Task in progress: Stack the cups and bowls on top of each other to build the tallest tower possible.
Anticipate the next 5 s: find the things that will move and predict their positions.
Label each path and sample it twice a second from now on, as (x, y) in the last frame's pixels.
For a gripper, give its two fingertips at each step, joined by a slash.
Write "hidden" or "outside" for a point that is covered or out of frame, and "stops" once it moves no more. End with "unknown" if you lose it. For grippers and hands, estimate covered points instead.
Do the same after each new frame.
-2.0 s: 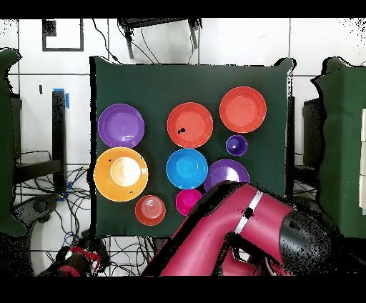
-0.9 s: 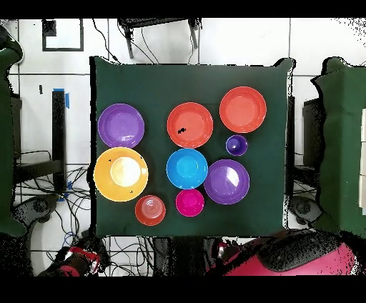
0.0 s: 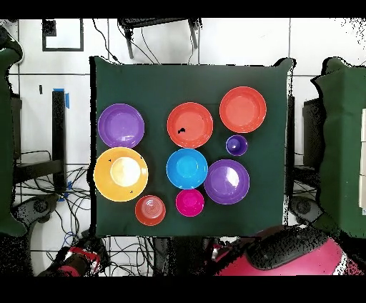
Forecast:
gripper: (216, 239)/(225, 241) (210, 237)/(220, 238) (207, 234)/(217, 235) (204, 231)/(214, 233) (201, 227)/(211, 229) (198, 224)/(208, 226) (197, 223)/(207, 225) (194, 223)/(204, 224) (192, 224)/(201, 225) (190, 224)/(199, 225) (188, 227)/(197, 228)

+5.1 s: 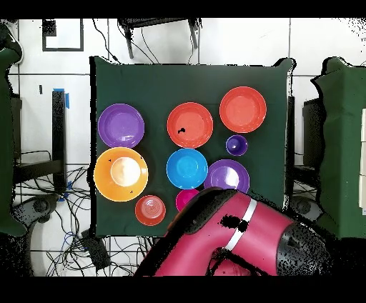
gripper: (187, 227)/(197, 228) (188, 223)/(198, 224) (189, 222)/(198, 224) (189, 219)/(199, 221) (189, 219)/(199, 221) (192, 217)/(202, 219) (200, 221)/(209, 223) (205, 222)/(215, 225) stops

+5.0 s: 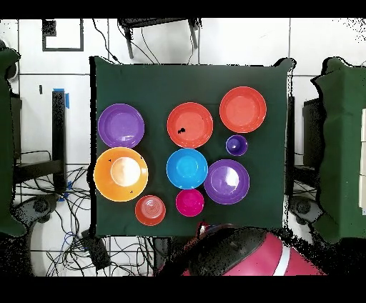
small pink bowl: (190, 202) (190, 202) (187, 201) (181, 200) stops
gripper: (206, 220)/(216, 222) (207, 219)/(217, 221) (202, 212)/(212, 214) (197, 208)/(207, 210) (196, 208)/(206, 209) (199, 213)/(209, 215) (200, 215)/(210, 217) (198, 211)/(209, 213) (195, 209)/(205, 211) (193, 207)/(204, 210) (192, 207)/(202, 209)

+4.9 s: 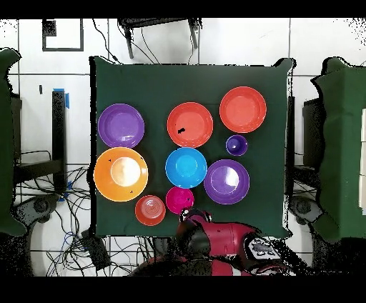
small pink bowl: (180, 200) (180, 200) (179, 201) (178, 200) (179, 205) (180, 206) (179, 204) (177, 202) (176, 201) (175, 200) (185, 208)
gripper: (192, 207)/(202, 209) (187, 204)/(197, 206) (182, 202)/(192, 204) (182, 207)/(193, 208) (184, 211)/(194, 213) (184, 211)/(194, 213) (185, 209)/(195, 211) (184, 202)/(194, 204) (187, 202)/(188, 202) (187, 203)/(187, 203) (199, 210)/(199, 210)

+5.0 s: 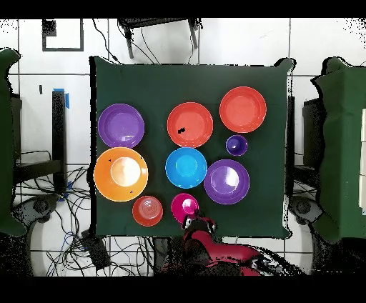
small pink bowl: (185, 208) (201, 220) (198, 207) (198, 195) (194, 193) (190, 182) (194, 155) (199, 129) (209, 123) (219, 121) (223, 117)
gripper: (198, 210)/(198, 210) (215, 222)/(215, 222) (214, 210)/(214, 210) (214, 193)/(214, 193) (213, 191)/(213, 191) (206, 179)/(206, 179) (211, 145)/(211, 145) (214, 123)/(214, 123) (224, 117)/(224, 117) (233, 114)/(233, 114) (237, 109)/(237, 109)

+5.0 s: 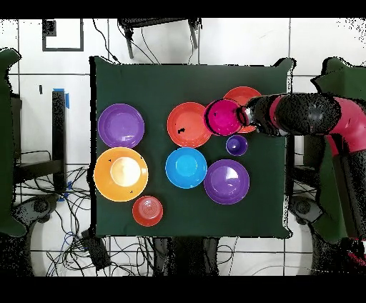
small pink bowl: (223, 117) (229, 111) (232, 108) (237, 109) (246, 114) (249, 120) (244, 128) (239, 135) (237, 139) (235, 140) (233, 141)
gripper: (238, 109)/(238, 109) (243, 102)/(243, 102) (247, 97)/(247, 97) (251, 99)/(251, 99) (260, 105)/(260, 105) (263, 111)/(263, 111) (256, 118)/(256, 118) (250, 126)/(250, 126) (248, 130)/(248, 130) (245, 131)/(245, 131) (244, 132)/(244, 132)

